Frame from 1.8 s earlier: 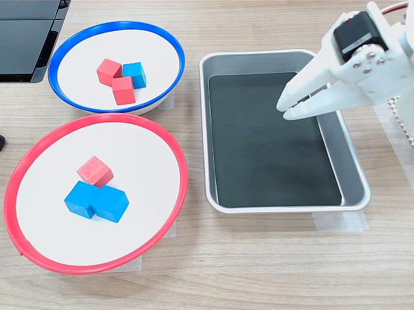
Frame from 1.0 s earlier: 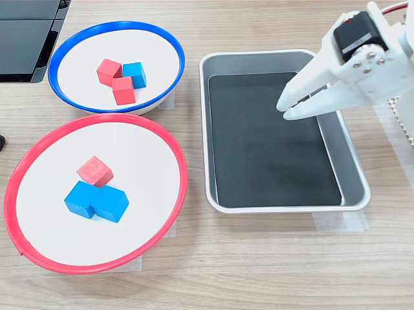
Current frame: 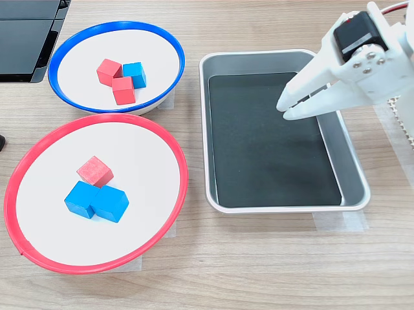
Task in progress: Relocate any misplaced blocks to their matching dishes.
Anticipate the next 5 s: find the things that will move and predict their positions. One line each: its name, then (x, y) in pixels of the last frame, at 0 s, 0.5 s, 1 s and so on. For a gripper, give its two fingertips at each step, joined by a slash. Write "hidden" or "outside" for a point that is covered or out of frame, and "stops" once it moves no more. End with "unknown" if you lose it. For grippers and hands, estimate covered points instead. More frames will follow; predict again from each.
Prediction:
blue cube: (110, 203) (110, 203) (110, 203) (110, 203) (110, 203) (110, 203) (110, 203) (110, 203) (113, 196) (117, 138) (123, 68)
white robot gripper: (279, 108)/(285, 117) (280, 111)/(286, 119) (270, 90)/(278, 97) (223, 72)/(232, 75) (162, 118)/(170, 113) (115, 189)/(122, 174) (108, 221)/(116, 192) (104, 223)/(114, 194) (105, 217)/(115, 189) (108, 157)/(119, 134) (113, 83)/(125, 66)

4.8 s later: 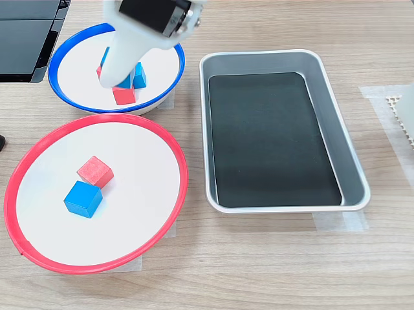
blue cube: (118, 68) (130, 67) (138, 70) (139, 76) (140, 81) stops
blue cube: (135, 75) (135, 75) (133, 74) (128, 73) (124, 72) stops
white robot gripper: (107, 85)/(120, 67) (121, 81)/(133, 64) (134, 79)/(144, 62) (145, 79)/(153, 61) (149, 78)/(156, 60) (126, 76)/(139, 58) (103, 73)/(121, 56) (96, 78)/(113, 59) (98, 87)/(111, 65) (96, 85)/(110, 65) (98, 82)/(109, 65)

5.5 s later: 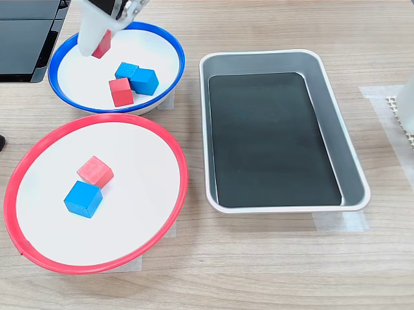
red cube: (97, 43) (109, 130) (121, 168) (128, 182) (127, 180) (127, 179) (127, 179) (127, 179) (127, 179) hidden hidden
white robot gripper: (85, 54)/(103, 37) (98, 146)/(114, 124) (110, 186)/(126, 161) (106, 192)/(128, 166) (78, 166)/(116, 141) (68, 151)/(116, 142) (68, 143)/(125, 159) (60, 152)/(118, 178) (53, 167)/(108, 192) (56, 179)/(105, 201) (61, 190)/(102, 210)

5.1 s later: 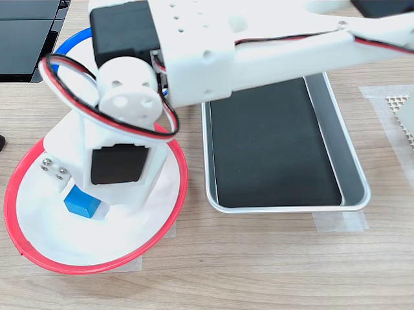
blue cube: (83, 199) (83, 199) (83, 199) (79, 193) (75, 187) (77, 109) (96, 33) (107, 23) (107, 37) (106, 50) (108, 57)
white robot gripper: (62, 192)/(102, 212) (57, 192)/(99, 214) (63, 196)/(98, 215) (60, 189)/(93, 208) (56, 181)/(89, 202) (57, 105)/(91, 123) (79, 32)/(110, 44) (92, 25)/(120, 29) (92, 42)/(118, 38) (92, 58)/(116, 46) (88, 61)/(112, 44)

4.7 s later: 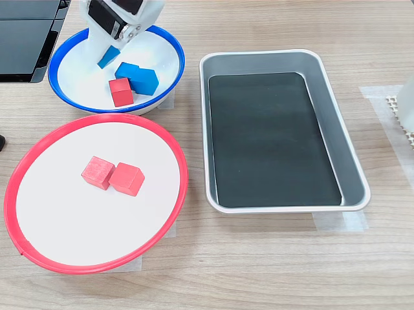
blue cube: (144, 81) (145, 82) (146, 82) (146, 83) (146, 83) (149, 83) (151, 82) (154, 83) (154, 84) (154, 85) (149, 84)
blue cube: (105, 55) (110, 58) (114, 61) (117, 63) hidden hidden (119, 64) stops
white robot gripper: (92, 65)/(115, 49) (84, 59)/(110, 41) (76, 54)/(106, 32) (77, 60)/(107, 37) (92, 85)/(118, 63) (110, 102)/(128, 77) (120, 103)/(132, 79) (123, 105)/(133, 80) (125, 107)/(134, 82) (125, 107)/(135, 83) (122, 99)/(133, 78)

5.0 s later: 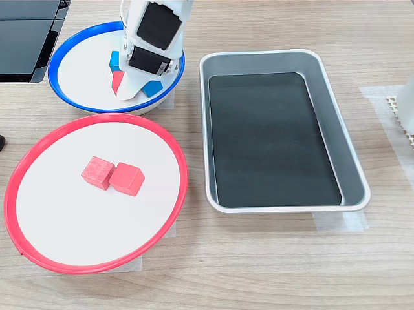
red cube: (127, 179) (127, 179) hidden hidden hidden (128, 170) stops
red cube: (124, 85) (99, 41) (100, 104) (101, 167) (102, 205) stops
white robot gripper: (122, 99)/(133, 78) (92, 57)/(108, 38) (91, 118)/(109, 98) (89, 180)/(110, 157) (81, 211)/(110, 187) (69, 163)/(107, 141) (155, 88)/(175, 81) (214, 64)/(223, 72) (244, 49)/(248, 65) (261, 84)/(266, 95) (267, 99)/(273, 109)

